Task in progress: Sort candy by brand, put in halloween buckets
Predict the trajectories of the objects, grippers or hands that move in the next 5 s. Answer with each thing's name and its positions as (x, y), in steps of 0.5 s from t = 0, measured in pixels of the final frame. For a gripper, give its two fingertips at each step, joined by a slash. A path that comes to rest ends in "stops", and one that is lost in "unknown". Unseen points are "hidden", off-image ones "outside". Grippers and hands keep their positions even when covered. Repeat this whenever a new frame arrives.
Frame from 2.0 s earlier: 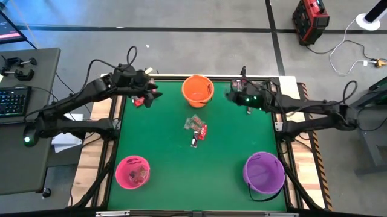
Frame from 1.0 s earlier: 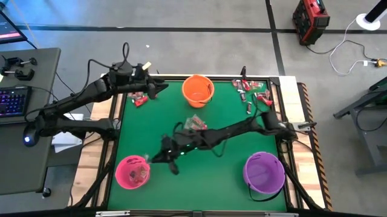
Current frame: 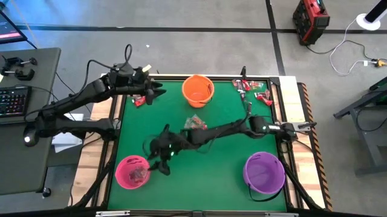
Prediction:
clear-wrapped candy: (189, 124) (189, 124) (189, 124) (189, 123) (182, 123) (167, 123) hidden hidden (133, 175) stops
robot's left gripper: (162, 85)/(166, 91) (158, 99)/(161, 104) (177, 117)/(183, 121) (188, 120)/(194, 123) (182, 120)/(185, 122) (175, 116)/(175, 116) (131, 159)/(131, 159) (126, 175)/(127, 181) (147, 140)/(148, 147) (154, 116)/(157, 122) (154, 113)/(158, 120)
robot's right gripper: (149, 167)/(149, 158) (205, 139)/(206, 129) (229, 120)/(234, 113) (233, 117)/(237, 108) (233, 114)/(239, 106) (231, 111)/(236, 103) (227, 103)/(233, 96) (227, 101)/(233, 94) (207, 121)/(212, 115) (200, 124)/(206, 120) (200, 125)/(204, 122)

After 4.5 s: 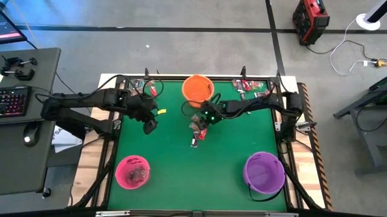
clear-wrapped candy: (198, 121) (192, 123) (186, 125) (180, 127) (149, 148) (137, 160) (139, 167) stops
robot's left gripper: (154, 116)/(157, 122) (154, 113)/(158, 120) (151, 106)/(155, 113) (147, 95)/(152, 102) (147, 92)/(151, 100) (148, 93)/(152, 101) (148, 93)/(152, 101) (149, 91)/(153, 99) (159, 95)/(163, 102) (149, 83)/(154, 87) (150, 79)/(155, 83)
robot's right gripper: (200, 124)/(206, 120) (200, 125)/(204, 122) (202, 121)/(202, 121) (184, 134)/(184, 134) (150, 160)/(150, 160) (138, 170)/(138, 170) (140, 173)/(140, 166) (184, 152)/(184, 144) (217, 141)/(219, 133) (221, 138)/(223, 132) (215, 131)/(218, 126)

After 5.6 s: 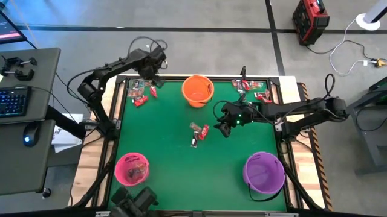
clear-wrapped candy: (149, 83) hidden hidden hidden hidden hidden hidden hidden (136, 172) stops
robot's left gripper: (148, 79)/(154, 83) (152, 86)/(158, 90) (149, 84)/(156, 85) (148, 82)/(155, 83) (153, 83)/(154, 83) (152, 103)/(152, 103) (126, 159)/(126, 159) (129, 172)/(131, 176) (152, 127)/(156, 132) (164, 90)/(168, 95) (163, 87)/(167, 93)
robot's right gripper: (214, 126)/(217, 121) (214, 123)/(217, 118) (214, 123)/(217, 118) (214, 123)/(217, 118) (214, 121)/(217, 116) (215, 117)/(218, 111) (215, 115)/(218, 109) (215, 117)/(218, 111) (234, 96)/(241, 94) (238, 85)/(245, 87) (229, 83)/(236, 84)

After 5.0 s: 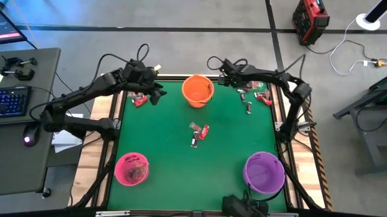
orange bucket: (198, 91) (198, 91) (198, 91) (193, 99) stops
clear-wrapped candy: hidden hidden hidden hidden hidden (166, 142) (143, 163) (137, 171) (136, 175) stops
robot's left gripper: (163, 87)/(167, 93) (163, 87)/(166, 92) (163, 86)/(166, 91) (156, 81)/(160, 87) (161, 86)/(164, 91) (166, 96)/(166, 101) (167, 95)/(168, 99) (166, 94)/(168, 97) (167, 95)/(169, 99) (164, 99)/(166, 104) (164, 98)/(166, 103)
robot's right gripper: (229, 83)/(236, 84) (230, 85)/(237, 85) (235, 90)/(235, 89) (233, 94)/(233, 94) (210, 106)/(210, 106) (165, 149)/(165, 149) (142, 169)/(142, 169) (140, 173)/(140, 168) (156, 160)/(156, 149) (195, 137)/(199, 129) (194, 129)/(200, 122)

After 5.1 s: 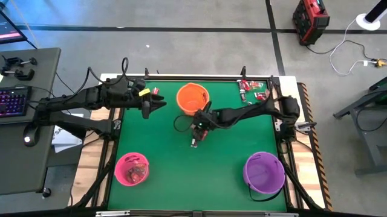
clear-wrapped candy: (195, 127) hidden (184, 123) (150, 151) (137, 168) (136, 172) stops
robot's left gripper: (164, 98)/(166, 103) (164, 98)/(166, 103) (163, 98)/(166, 103) (163, 97)/(166, 102) (163, 98)/(166, 102) (161, 100)/(164, 104) (159, 102)/(163, 106) (149, 95)/(156, 97) (141, 89)/(148, 91) (141, 88)/(147, 90) (146, 90)/(146, 90)
robot's right gripper: (194, 129)/(200, 123) (197, 130)/(200, 126) (186, 127)/(186, 127) (154, 159)/(154, 158) (139, 171)/(139, 167) (161, 164)/(160, 155) (206, 155)/(205, 147) (211, 142)/(213, 136) (211, 130)/(214, 126) (214, 122)/(217, 117) (220, 123)/(223, 118)

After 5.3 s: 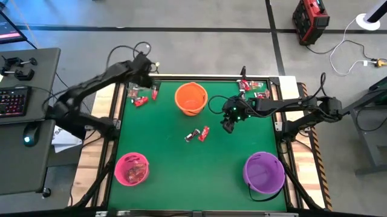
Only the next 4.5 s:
purple bucket: (264, 173) (264, 173) (264, 173) (264, 173) (264, 173) (264, 172) (263, 170) (263, 169) (264, 161) (265, 157)
robot's left gripper: (153, 84)/(153, 84) (142, 148)/(142, 148) (130, 168)/(131, 170) (143, 148)/(147, 152) (164, 107)/(167, 111) (165, 103)/(168, 108) (164, 98)/(167, 102) (164, 98)/(167, 101) (166, 92)/(169, 95) (172, 78)/(174, 82)
robot's right gripper: (220, 122)/(223, 116) (221, 120)/(223, 114) (219, 116)/(222, 110) (234, 90)/(240, 88) (250, 79)/(257, 82) (252, 84)/(256, 90) (252, 84)/(255, 90) (252, 86)/(254, 89) (254, 86)/(254, 86) (234, 86)/(234, 86)

